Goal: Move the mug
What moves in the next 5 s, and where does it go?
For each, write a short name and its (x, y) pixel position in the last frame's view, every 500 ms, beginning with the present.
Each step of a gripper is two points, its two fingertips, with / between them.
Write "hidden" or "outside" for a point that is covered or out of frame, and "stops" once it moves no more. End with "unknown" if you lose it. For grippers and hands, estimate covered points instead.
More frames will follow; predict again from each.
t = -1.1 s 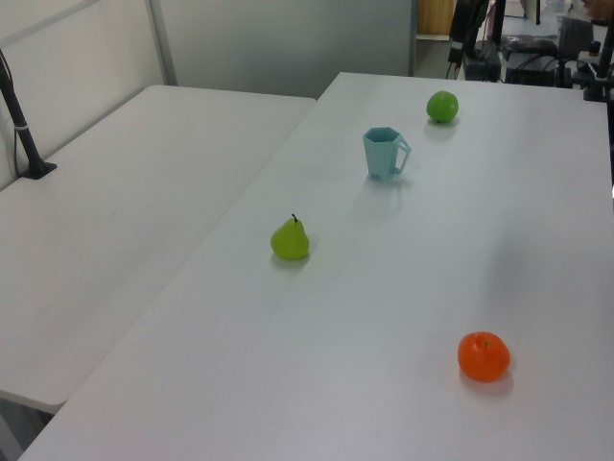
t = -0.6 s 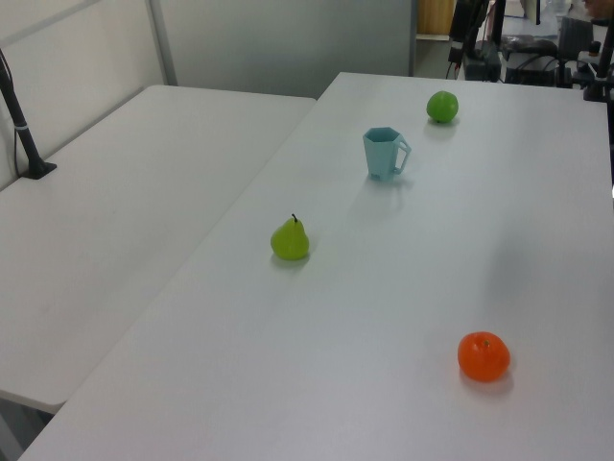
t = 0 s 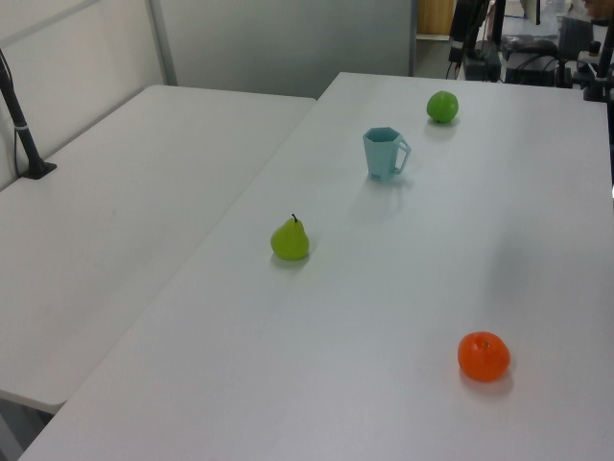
light blue hexagonal mug: (385, 153) (385, 153) (385, 153) (385, 153) (385, 153) (385, 153) (385, 153) (385, 153) (383, 147) (381, 139) (389, 103)
gripper: (467, 48)/(454, 61) (465, 56)/(454, 69) (444, 72)/(432, 84) (429, 98)/(419, 110) (415, 123)/(405, 136) (415, 137)/(406, 150) (414, 146)/(404, 160) (410, 152)/(402, 163) (406, 156)/(403, 161) (404, 144)/(400, 149) (412, 109)/(408, 113)

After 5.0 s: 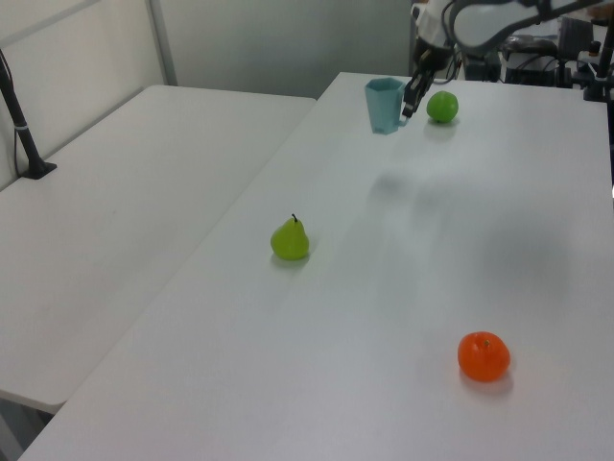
light blue hexagonal mug: (387, 105) (427, 72) (462, 117) (472, 152) (471, 181) (463, 190) (469, 192) stops
gripper: (411, 111)/(407, 116) (456, 74)/(452, 77) (498, 108)/(496, 112) (504, 162)/(503, 167) (498, 181)/(497, 187) (489, 190)/(488, 195) (492, 189)/(490, 202) (507, 171)/(505, 191) (506, 95)/(496, 112) (498, 47)/(479, 61) (469, 49)/(454, 63)

